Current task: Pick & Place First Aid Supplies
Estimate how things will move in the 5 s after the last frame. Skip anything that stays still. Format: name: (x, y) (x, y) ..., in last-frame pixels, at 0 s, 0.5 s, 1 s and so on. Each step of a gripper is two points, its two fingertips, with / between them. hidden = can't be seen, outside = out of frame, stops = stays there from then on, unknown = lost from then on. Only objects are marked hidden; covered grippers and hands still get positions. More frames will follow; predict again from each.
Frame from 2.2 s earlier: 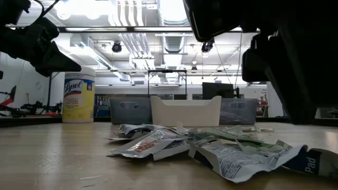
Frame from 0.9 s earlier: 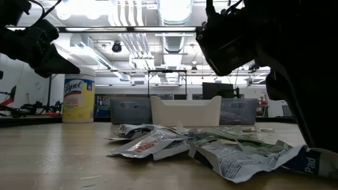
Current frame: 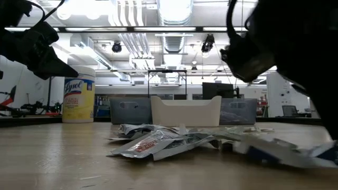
blue and white prep pad packet: (326, 153) hidden hidden (297, 71) (209, 38) (187, 62) (183, 93) hidden hidden hidden hidden
crumpled white printed packet: (276, 151) (309, 148) (325, 149) (330, 154) stops
green printed bandage wrapper: (280, 145) (289, 145) (295, 145) (299, 146) stops
robot's right gripper: outside outside outside (304, 69)/(304, 69) (203, 31)/(203, 31) (191, 69)/(191, 69) (187, 97)/(187, 97) (187, 105)/(187, 105) (187, 105)/(188, 105) (192, 89)/(193, 90) (182, 56)/(182, 56)

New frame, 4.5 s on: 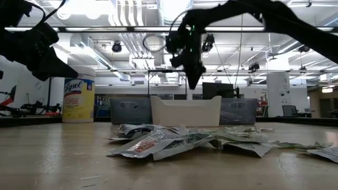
robot's right gripper: (192, 89)/(193, 90) (182, 56)/(182, 56) (189, 45)/(189, 45) (206, 73)/(206, 73) (219, 78)/(219, 78) (214, 80)/(213, 82) (214, 89)/(208, 95) (202, 108)/(200, 111) (207, 131)/(206, 132) (207, 135)/(207, 135) (220, 134)/(220, 134)

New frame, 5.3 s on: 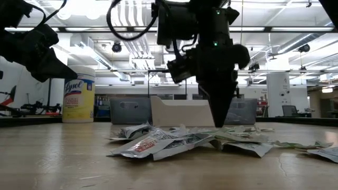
small white wipe packet: (224, 132) (224, 132) (224, 132) (224, 132) (224, 132) (224, 132) (224, 132) (227, 132) (234, 127) (215, 105) (162, 78)
robot's left gripper: (74, 80)/(74, 79) (74, 80)/(74, 79) (74, 80)/(74, 79) (74, 80)/(74, 79) (74, 83)/(74, 82) (74, 83)/(74, 82) (76, 81)/(76, 80) (83, 65)/(82, 64) (85, 57)/(84, 55) stops
robot's right gripper: (221, 126)/(221, 126) (217, 118)/(217, 118) (213, 116)/(212, 117) (224, 115)/(217, 118) (218, 117)/(212, 118) (228, 127)/(221, 127) (226, 143)/(223, 142) (225, 144)/(225, 143) (241, 117)/(241, 117) (220, 99)/(220, 99) (163, 75)/(163, 75)

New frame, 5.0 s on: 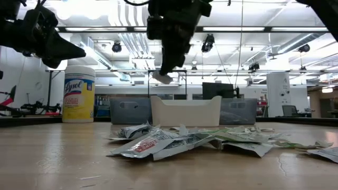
small white wipe packet: (162, 78) (172, 80) hidden hidden hidden hidden hidden hidden hidden hidden hidden
robot's left gripper: (84, 58)/(84, 57) (85, 60)/(85, 59) (85, 66)/(85, 65) stops
robot's right gripper: (163, 75)/(163, 75) (172, 80)/(172, 80) (183, 105)/(183, 105) (186, 109)/(186, 109) (188, 104)/(188, 104) (188, 66)/(189, 69) (203, 45)/(203, 50) (220, 68)/(218, 72) (242, 111)/(239, 113) (229, 113)/(227, 115) (231, 115)/(226, 118)

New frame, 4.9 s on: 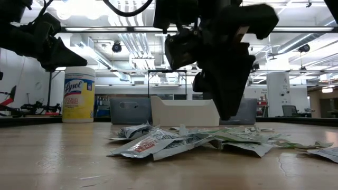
white packet with blue label: (244, 131) (244, 131) (244, 131) (244, 131) (244, 131) (224, 90) (199, 38) (153, 40) (166, 68) hidden hidden
robot's right gripper: (233, 113)/(229, 117) (240, 120)/(235, 123) (244, 134)/(240, 134) (241, 139)/(239, 138) (241, 138)/(241, 138) (235, 115)/(235, 115) (214, 65)/(214, 65) (140, 36)/(140, 36) (169, 72)/(169, 72) (191, 87)/(191, 87) (193, 104)/(193, 104)

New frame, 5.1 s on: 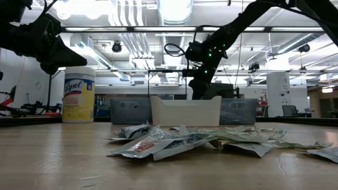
robot's left gripper: (85, 67)/(85, 66) (85, 67)/(85, 66) (85, 67)/(85, 66) (83, 71)/(83, 70) (83, 72)/(83, 71) (83, 72)/(83, 71) (83, 72)/(83, 71) (82, 73)/(82, 72) (82, 74)/(82, 73) (82, 74)/(82, 74) (81, 77)/(81, 76)
robot's right gripper: (193, 105)/(193, 105) (193, 105)/(193, 105) (195, 101)/(197, 99) (191, 59)/(192, 63) (207, 35)/(208, 42) (249, 62)/(249, 70) (224, 84)/(223, 94) (226, 86)/(216, 93) (231, 81)/(224, 90) (229, 112)/(224, 118) (219, 134)/(215, 137)

